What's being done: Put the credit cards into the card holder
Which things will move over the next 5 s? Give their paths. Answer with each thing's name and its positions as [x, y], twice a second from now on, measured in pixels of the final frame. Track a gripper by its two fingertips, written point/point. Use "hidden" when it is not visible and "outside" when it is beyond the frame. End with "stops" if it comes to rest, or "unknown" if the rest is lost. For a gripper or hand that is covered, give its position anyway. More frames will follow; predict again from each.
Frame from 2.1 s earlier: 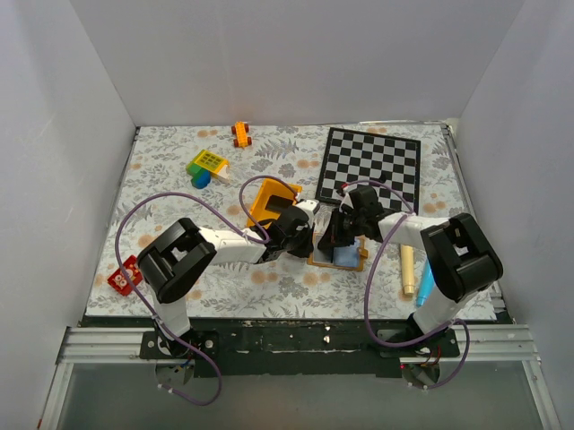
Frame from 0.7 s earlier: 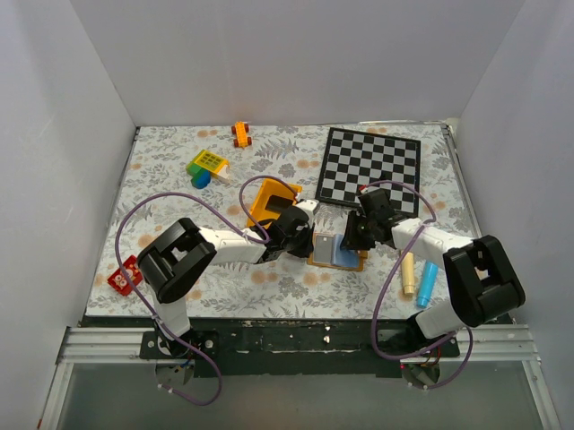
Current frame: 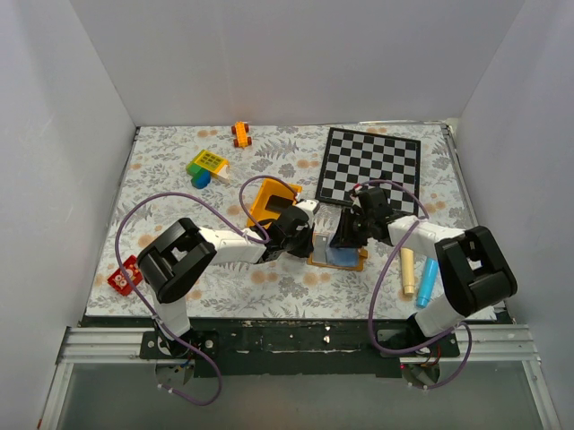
robot's left gripper: [312, 248]/[313, 249] [312, 248]/[313, 248] [311, 248]/[312, 248] [315, 238]/[316, 239] [326, 250]/[327, 250] [332, 250]/[333, 250] [332, 252]/[333, 252] [333, 251]/[334, 251] [332, 251]/[333, 251] [297, 237]/[298, 237] [312, 221]/[313, 221]
robot's right gripper: [330, 244]/[335, 245] [322, 242]/[327, 243] [319, 242]/[324, 243] [320, 241]/[325, 242] [321, 242]/[325, 243] [321, 241]/[325, 242] [326, 240]/[330, 241] [342, 240]/[347, 242] [347, 251]/[347, 251] [346, 251]/[346, 251] [354, 251]/[354, 251]

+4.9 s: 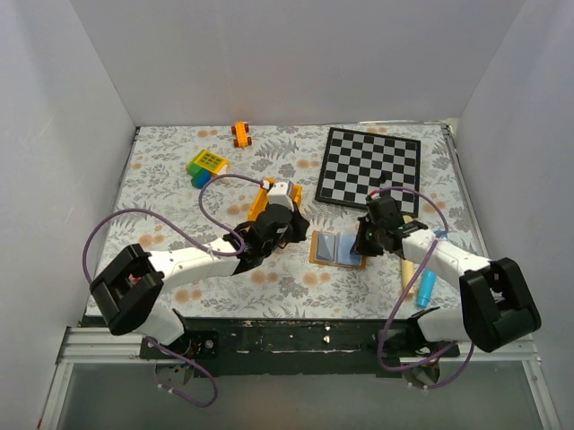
robot's left gripper: [307, 222]/[308, 222] [328, 234]/[329, 234] [332, 243]/[333, 244] [330, 250]/[331, 250] [327, 250]/[328, 250] [320, 226]/[321, 226] [233, 193]/[248, 188] [213, 212]/[232, 203] [205, 216]/[228, 203] [196, 223]/[218, 206] [196, 223]/[218, 206]
robot's right gripper: [352, 251]/[352, 251] [352, 241]/[352, 241] [338, 244]/[338, 244] [345, 249]/[345, 249] [354, 254]/[354, 254] [366, 227]/[366, 227] [282, 182]/[293, 176] [266, 206]/[274, 195] [270, 216]/[278, 200] [275, 212]/[284, 195] [275, 213]/[283, 196]

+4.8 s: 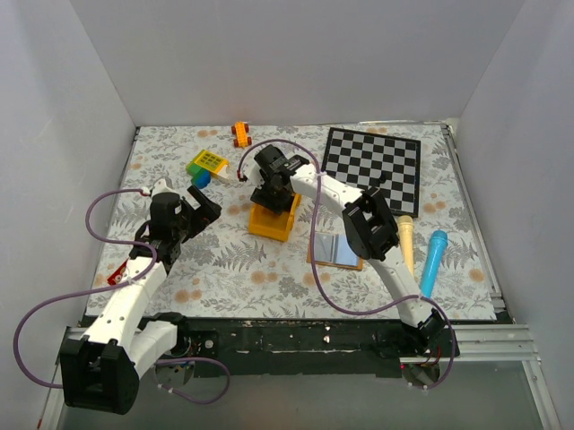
robot's right gripper: [276, 212]/[284, 195] [274, 216]/[283, 199] [276, 213]/[281, 203] [277, 207]/[277, 207] [280, 210]/[282, 206] [275, 206]/[283, 194] [273, 211]/[282, 195] [271, 216]/[281, 196] [276, 213]/[286, 193] [279, 209]/[288, 191] [281, 205]/[288, 190]

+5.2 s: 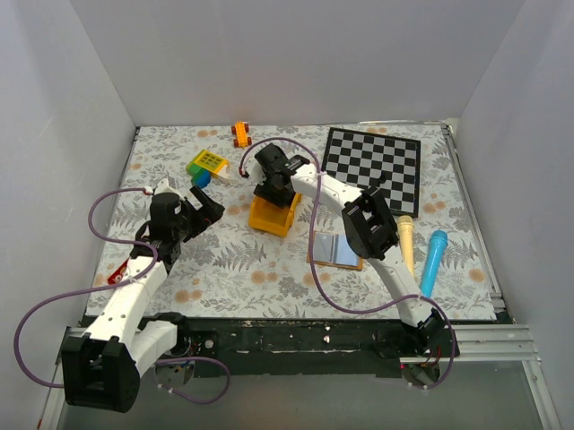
robot's right gripper: [280, 204]/[287, 190] [283, 201]/[285, 196] [283, 199]/[283, 198] [280, 199]/[280, 199] [277, 201]/[282, 192] [275, 202]/[283, 188] [279, 202]/[285, 189] [282, 195]/[285, 188] [283, 192]/[283, 192] [282, 197]/[282, 197] [275, 192]/[275, 190]

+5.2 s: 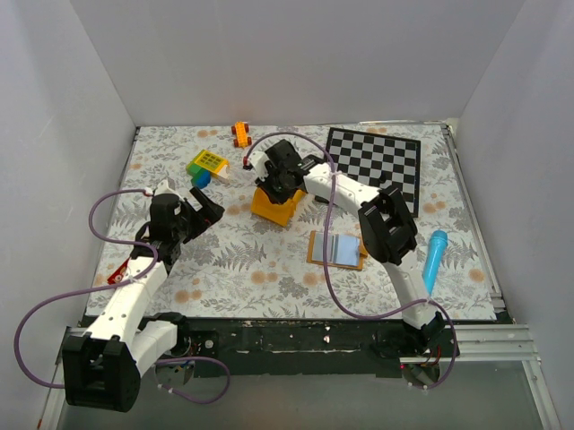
orange plastic bin: [277, 201] [275, 212] [273, 230] [272, 239] [271, 239] [271, 238] [271, 233] stops
robot's left gripper: [200, 224]/[221, 208] [199, 224]/[220, 207] [201, 226]/[222, 209] [190, 225]/[208, 204] stops
robot's right gripper: [271, 202]/[272, 200] [268, 230]/[268, 228] [269, 248]/[271, 244] [272, 234]/[279, 217] [273, 235]/[281, 216] [274, 229]/[281, 211] [275, 224]/[277, 218] [275, 222]/[276, 220] [274, 224]/[274, 223] [273, 221]/[273, 221] [276, 215]/[276, 215]

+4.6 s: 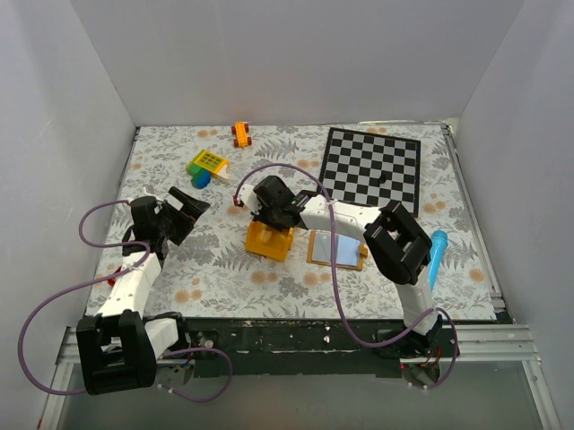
black credit card: hidden hidden hidden hidden hidden [343, 181] [345, 186] [341, 185] [337, 186] [333, 187] [332, 187]
robot's left gripper: [192, 225]/[208, 204] [192, 225]/[208, 203] [192, 225]/[208, 203] [192, 225]/[208, 203] [193, 195]/[209, 177] [290, 183]/[293, 178] [329, 190]/[328, 189] [331, 187]/[329, 189] stops
robot's right gripper: [273, 221]/[273, 221] [276, 215]/[276, 215] [274, 212]/[274, 212] [273, 206]/[273, 206] [286, 172]/[286, 172] [352, 175]/[352, 175] [353, 178]/[353, 178] [349, 176]/[349, 176] [345, 177]/[345, 177] [343, 177]/[343, 177] [337, 180]/[343, 177]

